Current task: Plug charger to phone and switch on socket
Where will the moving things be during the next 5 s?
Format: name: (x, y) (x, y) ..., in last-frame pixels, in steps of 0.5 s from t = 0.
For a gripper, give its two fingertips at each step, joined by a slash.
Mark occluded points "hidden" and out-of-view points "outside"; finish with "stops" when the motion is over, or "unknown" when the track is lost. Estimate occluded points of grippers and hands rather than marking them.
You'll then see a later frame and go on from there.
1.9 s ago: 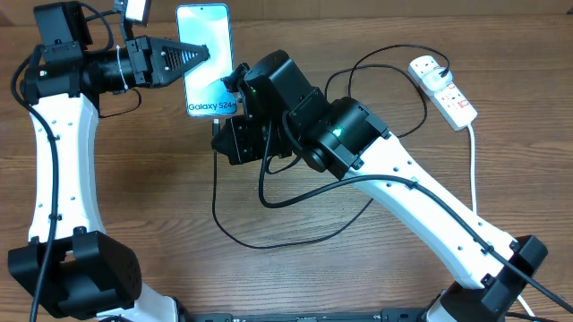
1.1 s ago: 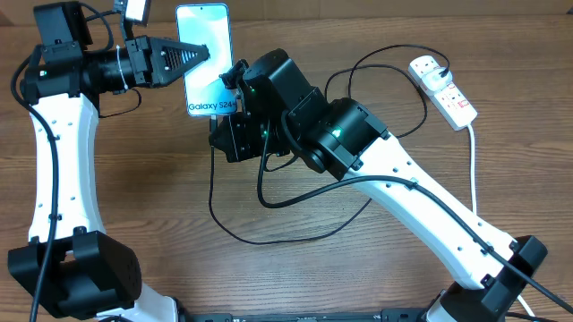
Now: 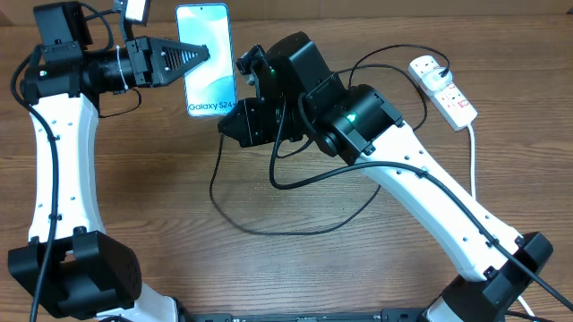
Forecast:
Galaxy smartphone with blue screen: (207, 60) (186, 83) (167, 103) (160, 115) (154, 127) stops
black charger cable: (335, 140) (337, 140) (338, 140) (338, 140) (338, 140) (339, 141) (343, 144) stops
robot's left gripper: (205, 53)/(205, 53) (192, 75)/(192, 75) (167, 99)/(167, 99) (154, 118)/(154, 118) stops
robot's right gripper: (223, 129)/(223, 129) (242, 140)/(267, 138) (223, 91)/(259, 89) (225, 93)/(253, 93) (239, 115)/(259, 115) (240, 124)/(258, 124) (273, 147)/(286, 147) (286, 139)/(304, 144) (281, 141)/(295, 147) (283, 140)/(288, 143) (281, 140)/(289, 145)

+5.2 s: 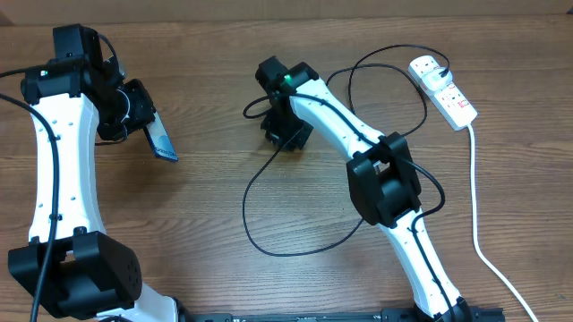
Galaxy smartphone with blue screen: (154, 127) (154, 127) (154, 128) (175, 92) (194, 35) (197, 27) stops
black charger cable: (346, 147) (346, 147) (346, 147) (346, 146) (340, 149) (335, 143) (333, 138) stops
robot's left gripper: (151, 119)/(151, 119) (151, 120)/(151, 120) (151, 120)/(151, 120) (168, 97)/(168, 96) (192, 8)/(192, 8) (196, 21)/(196, 21) stops
robot's right gripper: (278, 143)/(286, 147) (283, 140)/(291, 144) (287, 139)/(289, 140) (284, 135)/(284, 135) (228, 144)/(228, 144) (218, 129)/(218, 129) (210, 114)/(210, 114) (211, 113)/(211, 113) (212, 111)/(212, 111) (214, 109)/(214, 109) (207, 116)/(207, 116)

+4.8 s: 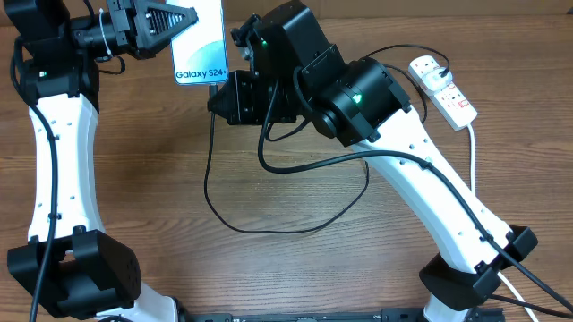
Galaxy smartphone with blue screen: (198, 30) (198, 30) (198, 30) (198, 29) (198, 29) (198, 28) (198, 27) (198, 26) (198, 27) (199, 29) (189, 60)
robot's left gripper: (195, 20)/(195, 20) (195, 20)/(195, 20) (195, 20)/(195, 20) (195, 20)/(195, 20) (195, 19)/(195, 19) (195, 18)/(195, 18) (195, 17)/(195, 17) (195, 17)/(195, 17) (195, 18)/(195, 18) (196, 19)/(196, 19) (194, 41)/(194, 41)
robot's right gripper: (213, 109)/(213, 109) (202, 121)/(202, 121) (204, 112)/(204, 112) (206, 111)/(206, 111) (207, 109)/(207, 109) (205, 108)/(205, 108) (211, 104)/(211, 104) (212, 102)/(212, 102) (217, 100)/(217, 100) (254, 111)/(259, 111) (260, 113)/(296, 113)

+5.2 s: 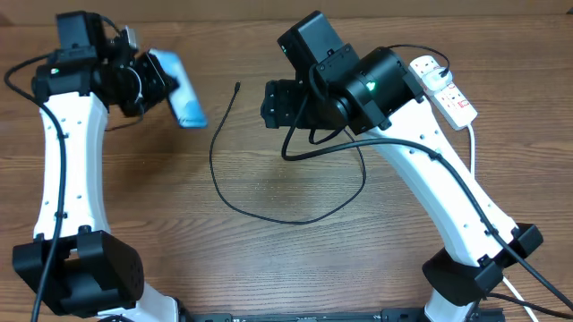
Galaxy smartphone with blue screen: (179, 89) (148, 141) (128, 150) (124, 152) (121, 153) (121, 153) (122, 150) (127, 144) (133, 140) stops
black charger cable: (333, 133) (333, 133) (333, 133) (333, 133) (338, 134) (357, 135) (361, 137) (361, 137) (361, 137) (364, 138) (378, 144)
robot's left gripper: (177, 83)/(177, 83) (139, 123)/(139, 123) (118, 133)/(118, 133) (109, 138)/(109, 138) (109, 138)/(109, 138) (109, 138)/(109, 138) (110, 133)/(110, 133) (116, 131)/(117, 131) (124, 128)/(124, 128) stops
robot's right gripper: (266, 113)/(303, 114) (256, 71)/(290, 69) (228, 190)/(247, 179) (225, 214)/(243, 200) (249, 215)/(252, 213) (311, 213)/(311, 213) (350, 207)/(352, 206) (286, 117)/(314, 123) (274, 151)/(296, 156) (281, 174)/(287, 175) (314, 206)/(314, 206)

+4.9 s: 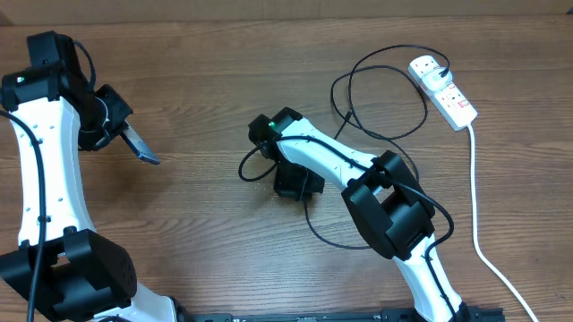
Galaxy smartphone with blue screen: (133, 140) (134, 139) (135, 136) (137, 136) (139, 135) (139, 135) (139, 135) (143, 128) (163, 95) (188, 73) (214, 54)
black charger cable: (375, 142) (383, 147) (386, 148) (387, 148) (387, 148) (387, 148) (387, 148) (386, 149) (383, 149) (369, 149) (353, 148)
robot's left gripper: (124, 128)/(124, 128) (124, 126)/(124, 126) (124, 124)/(124, 124) (128, 123)/(128, 123) (130, 123)/(130, 123) (130, 123)/(130, 123) (130, 123)/(130, 123) (130, 124)/(130, 124) (150, 102)/(150, 102) (191, 51)/(191, 51) (212, 47)/(212, 47)
robot's right gripper: (309, 200)/(309, 200) (336, 231)/(338, 231) (335, 167)/(367, 175) (360, 142)/(378, 150) (354, 143)/(370, 149) (356, 142)/(365, 145) (355, 145)/(361, 148) (357, 145)/(360, 146) (341, 146)/(341, 146) (291, 148)/(291, 148) (251, 147)/(251, 147)

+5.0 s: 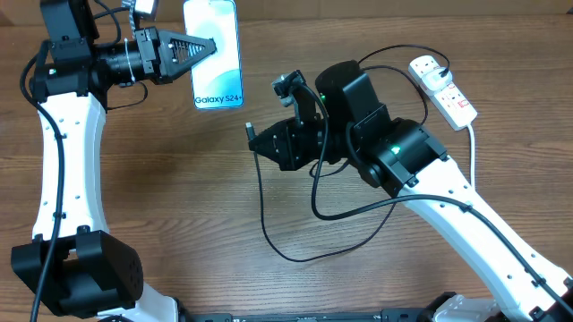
Galaxy smartphone with blue screen: (214, 54) (218, 55) (234, 58) stops
robot's left gripper: (212, 47)/(212, 47) (212, 47)/(212, 47) (235, 51)/(235, 51) (234, 50)/(234, 50) (235, 50)/(235, 50) (235, 51)/(235, 51) (235, 52)/(235, 52) stops
robot's right gripper: (251, 147)/(251, 147) (241, 141)/(241, 141) (240, 141)/(240, 141) (244, 139)/(244, 139) (244, 135)/(244, 135) stops

